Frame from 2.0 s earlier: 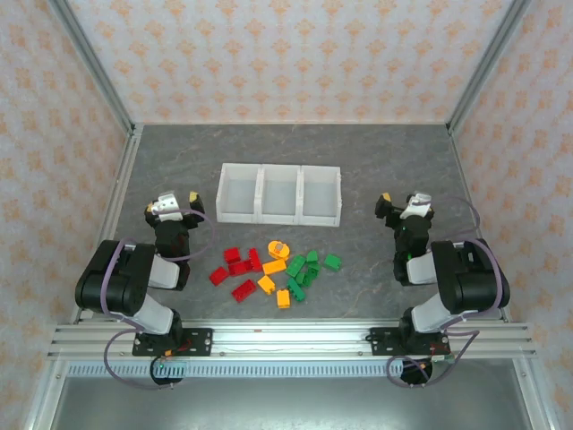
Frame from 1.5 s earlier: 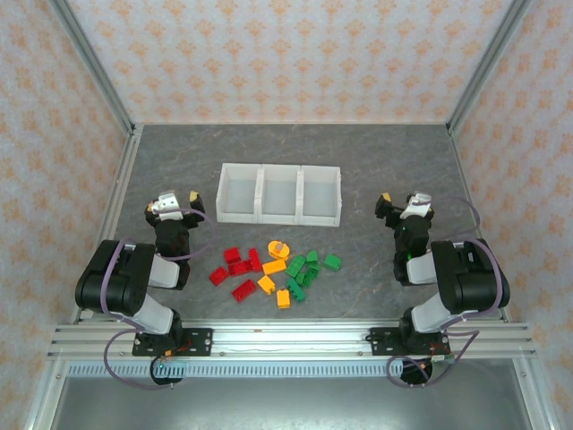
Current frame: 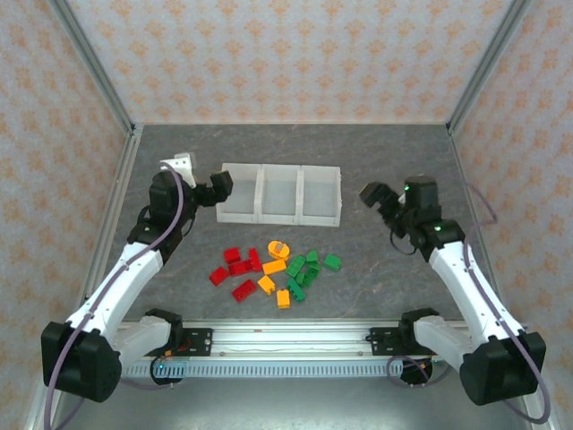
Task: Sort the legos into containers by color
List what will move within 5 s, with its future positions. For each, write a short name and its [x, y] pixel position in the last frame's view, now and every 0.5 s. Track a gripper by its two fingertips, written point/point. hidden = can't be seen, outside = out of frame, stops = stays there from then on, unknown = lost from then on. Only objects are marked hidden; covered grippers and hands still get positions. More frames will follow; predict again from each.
green square brick: [332, 262] [332, 262] [332, 262] [332, 262] hidden hidden hidden [312, 202] stops
robot's left gripper: [195, 177]/[225, 172] [207, 205]/[234, 204] [209, 217]/[234, 215] [207, 217]/[233, 214] [207, 218]/[233, 215] [204, 219]/[231, 215] [203, 218]/[230, 214] [200, 214]/[227, 212] [196, 213]/[224, 211] [199, 216]/[227, 212] [202, 218]/[230, 214]
robot's right gripper: [366, 193]/[387, 214] [339, 249]/[357, 267] [324, 249]/[348, 266] [322, 252]/[346, 267] [329, 259]/[349, 270] [331, 255]/[343, 260] [314, 178]/[327, 180] [311, 188]/[327, 188] [307, 192]/[334, 195] [305, 233]/[334, 235] [299, 252]/[322, 252]

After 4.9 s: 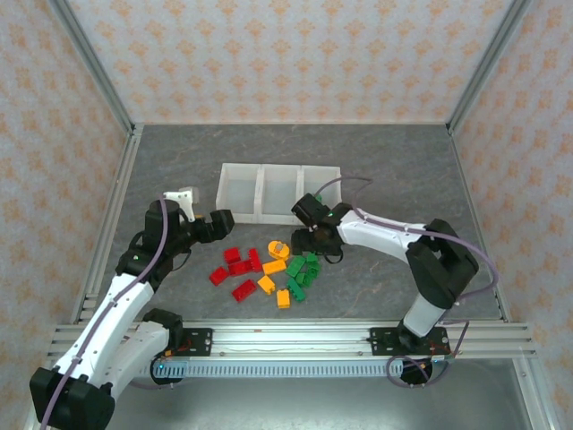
small green brick: [312, 257] hidden hidden hidden hidden [313, 207] hidden [311, 211] stops
robot's left gripper: [202, 218]/[230, 214] [205, 219]/[232, 215] [205, 219]/[232, 215] [205, 219]/[232, 215] [205, 219]/[232, 215] [207, 220]/[234, 216] [208, 220]/[235, 217] [213, 223]/[239, 219] [214, 224]/[239, 220] [218, 225]/[243, 222] [219, 226]/[244, 223]
robot's right gripper: [299, 249]/[324, 250] [304, 256]/[319, 256] [314, 259]/[324, 259] [316, 252]/[325, 252] [309, 187]/[318, 188] [310, 188]/[323, 189] [306, 199]/[330, 201] [315, 252]/[345, 264] [310, 256]/[332, 278] [316, 266]/[332, 283] [324, 277]/[331, 283]

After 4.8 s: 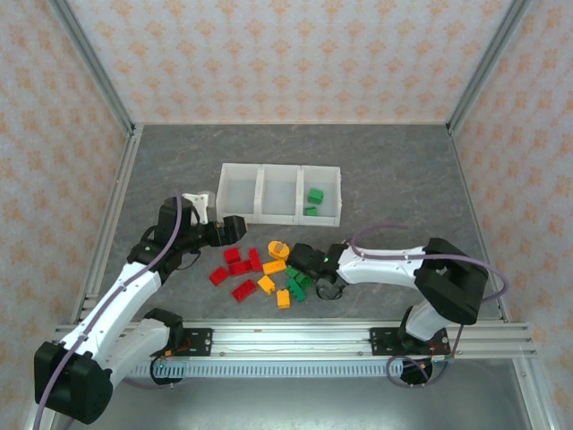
robot's left gripper: [219, 225]/[244, 223] [219, 226]/[245, 223] [218, 224]/[243, 222] [216, 223]/[242, 221] [220, 225]/[246, 223] [225, 229]/[251, 230] [209, 226]/[238, 225] [176, 224]/[206, 222] [200, 233]/[229, 235] [202, 236]/[229, 242] [201, 236]/[229, 241]
robot's right gripper: [316, 270]/[331, 284] [326, 276]/[332, 281] [336, 210]/[344, 215] [320, 181]/[328, 182] [313, 187]/[327, 186] [313, 189]/[336, 189] [290, 232]/[315, 225] [272, 252]/[297, 240] [270, 256]/[289, 244] [277, 252]/[286, 245] [269, 204]/[280, 200]

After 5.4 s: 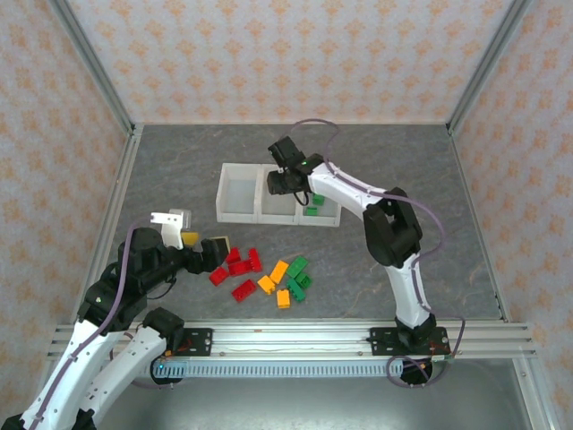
long red brick: [254, 260] [254, 260] [254, 260] [254, 260] [255, 260] [257, 258] [253, 241] [238, 195] [237, 188] [238, 192] [239, 194]
robot's left gripper: [198, 235]/[227, 239] [198, 235]/[227, 239] [197, 235]/[225, 238] [190, 235]/[219, 238] [187, 234]/[215, 237] [186, 234]/[215, 237] [186, 234]/[215, 237] [184, 234]/[213, 236] [183, 234]/[212, 237] [184, 233]/[214, 231] [184, 243]/[217, 232]
robot's right gripper: [275, 185]/[286, 183] [265, 187]/[292, 184] [251, 210]/[278, 205] [246, 245]/[269, 238] [246, 255]/[263, 250] [253, 253]/[259, 251] [246, 235]/[251, 233] [236, 179]/[240, 179] [222, 179]/[237, 180] [223, 173]/[252, 172] [293, 179]/[326, 180]

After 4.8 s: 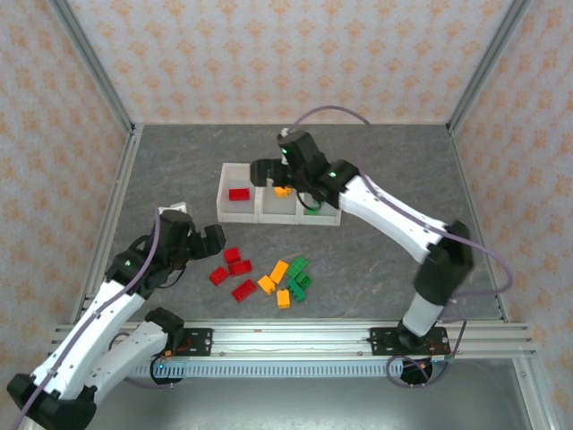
red square brick: [232, 255] [232, 255] [232, 255] [232, 255] [232, 255] hidden hidden hidden hidden [248, 203] [248, 202]
robot's left gripper: [185, 241]/[217, 233] [194, 242]/[226, 230] [208, 250]/[239, 241] [218, 252]/[241, 245] [223, 254]/[238, 250] [226, 239]/[238, 236] [235, 205]/[247, 204] [228, 199]/[241, 197] [221, 193]/[252, 187] [220, 217]/[252, 213] [235, 253]/[267, 257]
robot's right gripper: [256, 171]/[289, 169] [316, 187]/[349, 190] [319, 192]/[353, 194] [322, 195]/[356, 198] [323, 198]/[357, 201] [347, 184]/[381, 192] [325, 204]/[356, 200] [336, 212]/[366, 208] [335, 213]/[365, 209] [335, 215]/[366, 212] [342, 211]/[374, 213]

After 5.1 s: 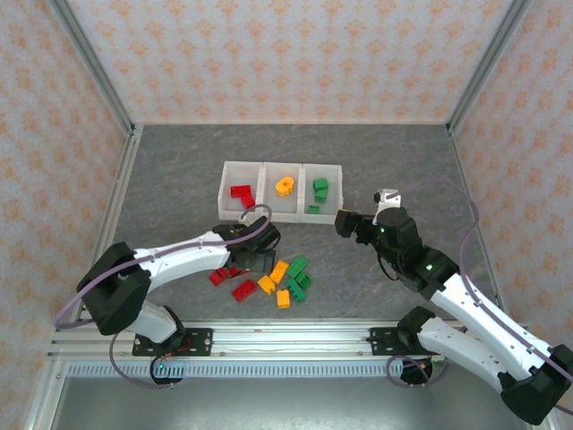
long red brick: [240, 268] [237, 268] hidden hidden hidden hidden hidden [235, 203] stops
robot's left gripper: [233, 256]/[264, 261] [229, 260]/[258, 265] [230, 267]/[251, 268] [237, 268]/[250, 267] [233, 249]/[241, 248] [227, 198]/[236, 196] [233, 195]/[242, 194] [217, 192]/[248, 189] [219, 215]/[251, 213] [215, 240]/[248, 237] [200, 232]/[233, 226]
robot's right gripper: [343, 212]/[375, 213] [347, 210]/[379, 213] [347, 210]/[380, 214] [348, 210]/[380, 214] [348, 210]/[381, 214] [352, 209]/[385, 214] [358, 210]/[392, 216] [353, 214]/[386, 219] [338, 223]/[370, 225] [310, 249]/[340, 252] [296, 244]/[325, 256]

